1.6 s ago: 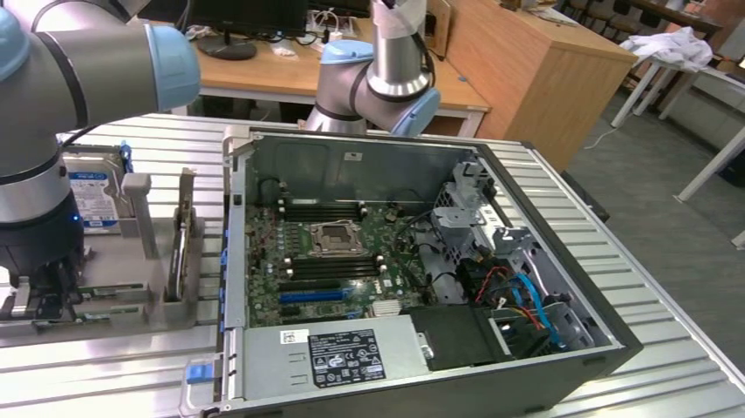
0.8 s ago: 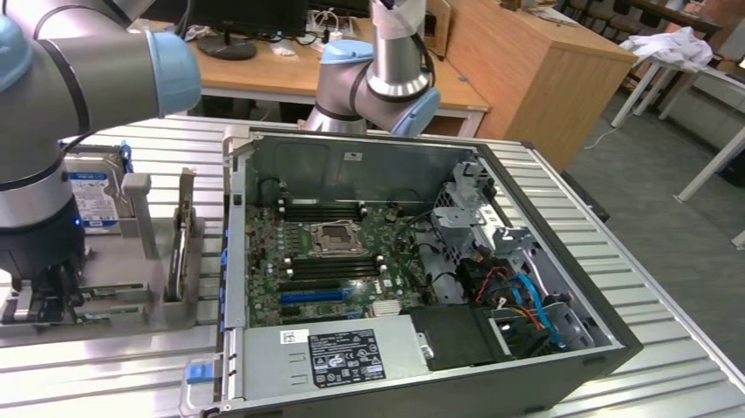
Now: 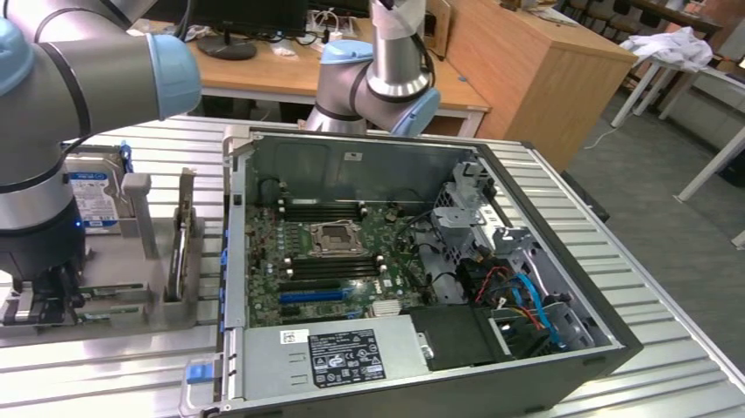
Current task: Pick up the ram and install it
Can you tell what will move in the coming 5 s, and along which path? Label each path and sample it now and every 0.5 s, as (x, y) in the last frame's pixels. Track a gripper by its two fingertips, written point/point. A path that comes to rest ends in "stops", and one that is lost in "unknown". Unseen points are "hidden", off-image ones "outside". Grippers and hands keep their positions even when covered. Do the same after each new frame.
gripper: (72, 308)/(66, 323) (74, 308)/(68, 323) (77, 308)/(71, 323) (80, 307)/(75, 323) (84, 307)/(79, 322) (88, 307)/(82, 322) (90, 307)/(85, 322) stops

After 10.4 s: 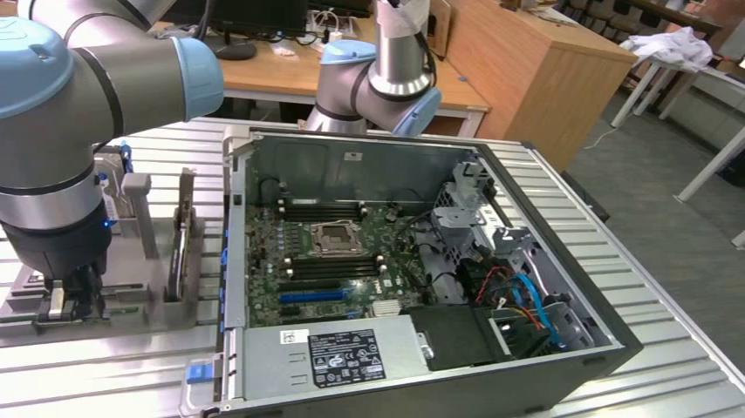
green RAM stick: (69, 317) (69, 317) (69, 317) (68, 315) (67, 312) (65, 308) (63, 304) (61, 301) (58, 294) (55, 286) (52, 279)
gripper: (92, 313)/(92, 314) (92, 313)/(92, 314) (92, 313)/(92, 314) (92, 311)/(91, 312) (91, 308)/(90, 310) (89, 305)/(89, 306) (88, 301)/(87, 302) (85, 294)/(85, 296) (82, 287)/(82, 289) (79, 280)/(79, 282) (76, 273)/(76, 275)

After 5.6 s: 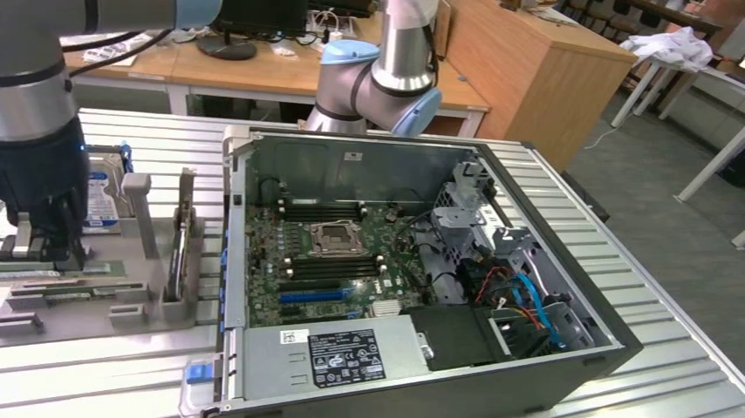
green RAM stick: (49, 271) (46, 263) (44, 255) (40, 246) (38, 236) (34, 227) (31, 218) (28, 209) (25, 201) (22, 193) (21, 187)
gripper: (73, 265)/(72, 266) (70, 258)/(69, 259) (67, 250)/(66, 251) (63, 241)/(63, 243) (59, 232)/(58, 233) (55, 222)/(54, 223) (51, 212)/(50, 213) (47, 203)/(47, 204) (44, 194)/(43, 195) (40, 186)/(39, 187) (37, 177)/(36, 179)

